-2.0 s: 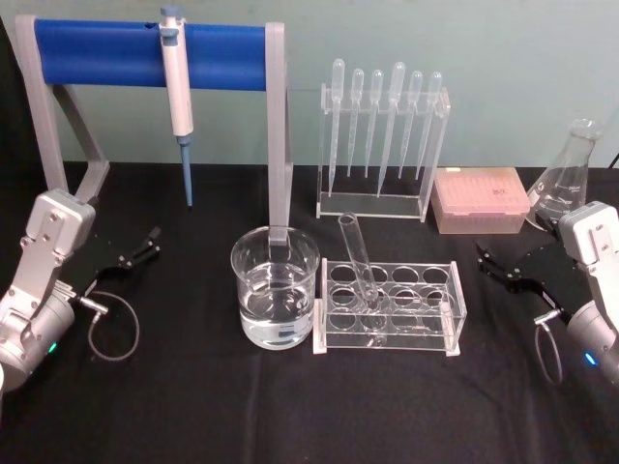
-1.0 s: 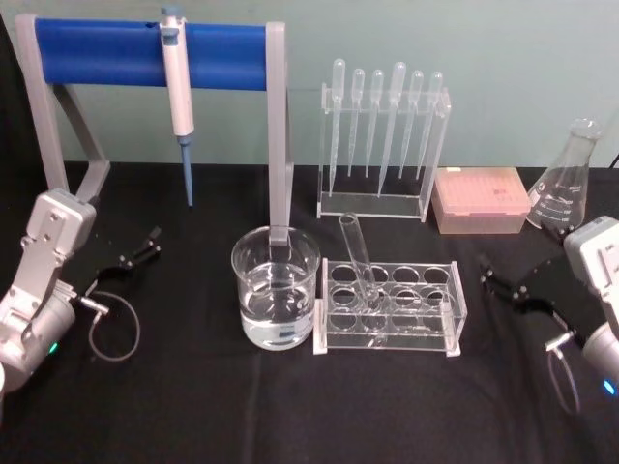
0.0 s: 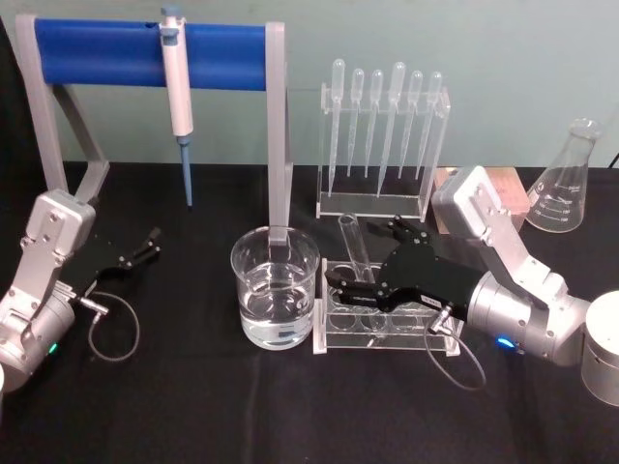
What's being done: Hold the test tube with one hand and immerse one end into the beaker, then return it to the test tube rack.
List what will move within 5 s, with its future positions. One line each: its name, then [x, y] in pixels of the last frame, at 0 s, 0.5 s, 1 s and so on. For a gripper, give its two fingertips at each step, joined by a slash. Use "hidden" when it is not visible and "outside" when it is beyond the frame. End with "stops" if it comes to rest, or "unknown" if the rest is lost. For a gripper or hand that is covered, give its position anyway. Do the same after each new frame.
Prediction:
clear glass test tube: [364, 279] [366, 274] [368, 269] [400, 211] [397, 202] stops
robot's right gripper: [333, 281]/[371, 230] [330, 269]/[357, 234] [354, 244]/[364, 233] [399, 180]/[410, 171] [392, 171]/[403, 162] stops

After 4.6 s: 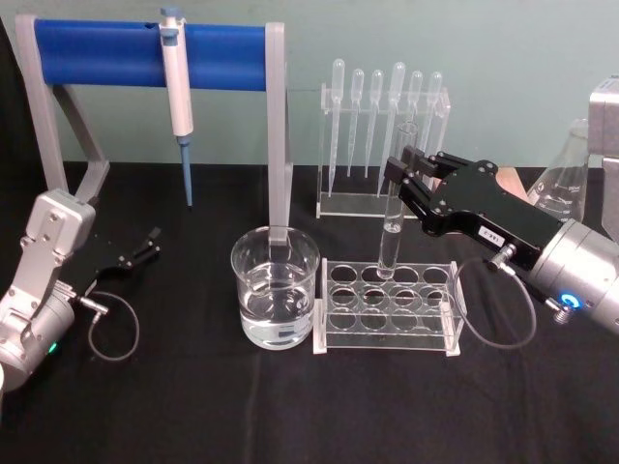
clear glass test tube: [397, 202] [397, 202] [397, 202] [391, 198] [355, 185] [292, 192] [277, 245] [280, 254] stops
robot's right gripper: [392, 171]/[403, 162] [392, 171]/[403, 162] [392, 171]/[403, 162] [392, 171]/[403, 162] [341, 143]/[352, 133] [274, 150]/[285, 140] [267, 218]/[277, 208] [271, 230]/[280, 220] stops

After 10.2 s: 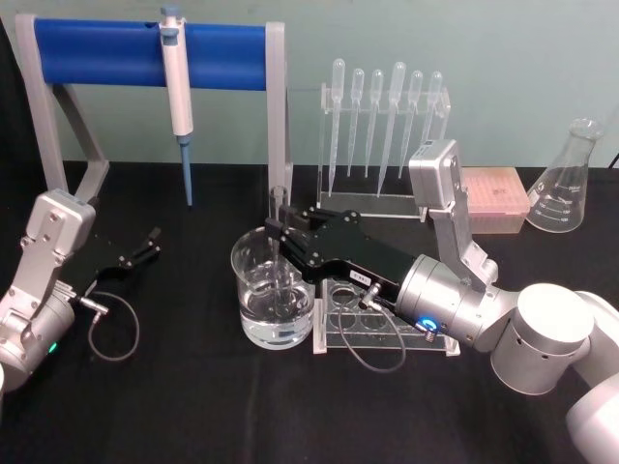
clear glass test tube: [280, 254] [280, 254] [280, 254] [280, 254] [280, 254] [280, 254] [280, 254] [289, 224] [334, 185] [391, 217] [385, 237]
robot's right gripper: [271, 229]/[281, 219] [271, 229]/[281, 219] [271, 229]/[281, 219] [271, 229]/[281, 219] [271, 229]/[281, 219] [271, 229]/[281, 219] [271, 229]/[281, 219] [272, 208]/[282, 198] [334, 130]/[346, 118] [388, 192]/[400, 183] [380, 206]/[392, 197]

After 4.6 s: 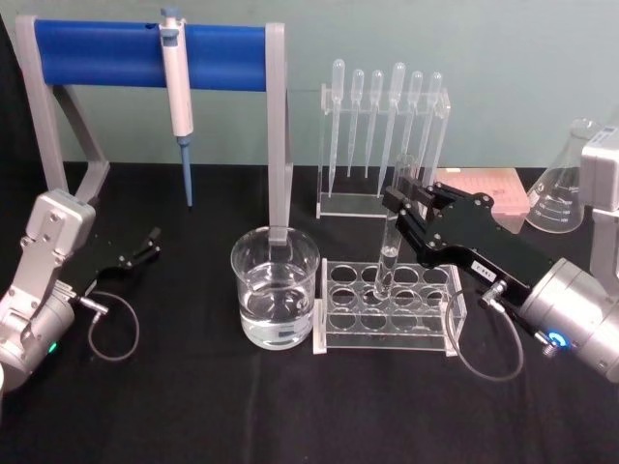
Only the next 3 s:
clear glass test tube: [394, 228] [383, 239] [376, 262] [368, 274] stops
robot's right gripper: [390, 198]/[401, 189] [377, 210]/[388, 200] [366, 236]/[377, 226] [365, 257]/[377, 245] [398, 300]/[435, 272] [495, 288]/[551, 268] [480, 273]/[537, 253]

